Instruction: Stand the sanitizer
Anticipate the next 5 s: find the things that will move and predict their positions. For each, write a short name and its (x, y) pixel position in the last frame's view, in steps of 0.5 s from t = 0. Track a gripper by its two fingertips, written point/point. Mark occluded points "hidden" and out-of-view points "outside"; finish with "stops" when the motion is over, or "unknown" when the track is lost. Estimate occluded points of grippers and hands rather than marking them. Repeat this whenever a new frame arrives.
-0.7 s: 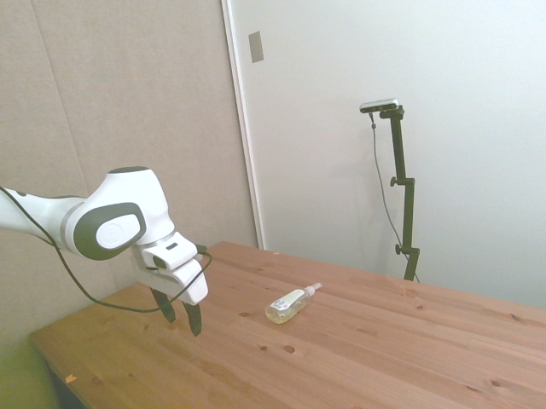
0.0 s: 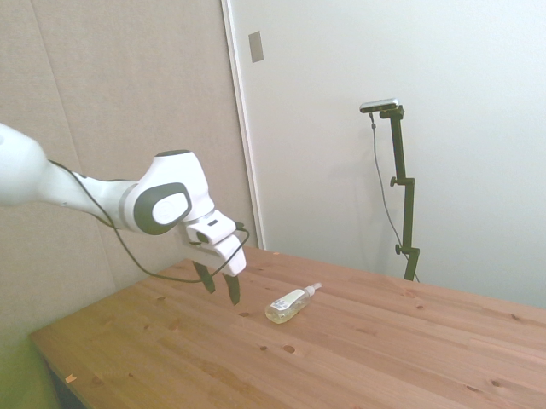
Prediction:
clear sanitizer pump bottle: (290, 304) (290, 304) (290, 304) (290, 304) (290, 304) (290, 304) (293, 302) (298, 285) (298, 269) (298, 263) (305, 261)
gripper: (243, 295)/(222, 285) (298, 284)/(277, 275) (319, 284)/(299, 275) (326, 291)/(306, 282) (328, 295)/(308, 285) (326, 294)/(314, 288) (324, 292)/(321, 290) (325, 259)/(325, 258) (306, 233)/(305, 233) (299, 230)/(299, 230) (303, 228)/(303, 228)

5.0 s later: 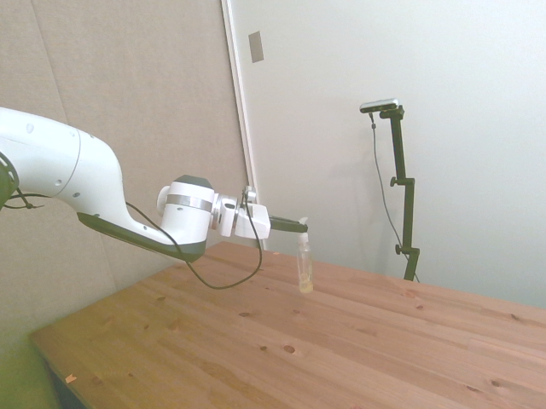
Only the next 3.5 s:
clear sanitizer pump bottle: (305, 261) (311, 270) (318, 280) stops
gripper: (303, 228)/(303, 228) (313, 240)/(313, 239) (318, 247)/(318, 246) (316, 246)/(316, 245) (316, 247)/(313, 242) (304, 263)/(296, 250) (273, 276)/(261, 265) (269, 266)/(251, 261)

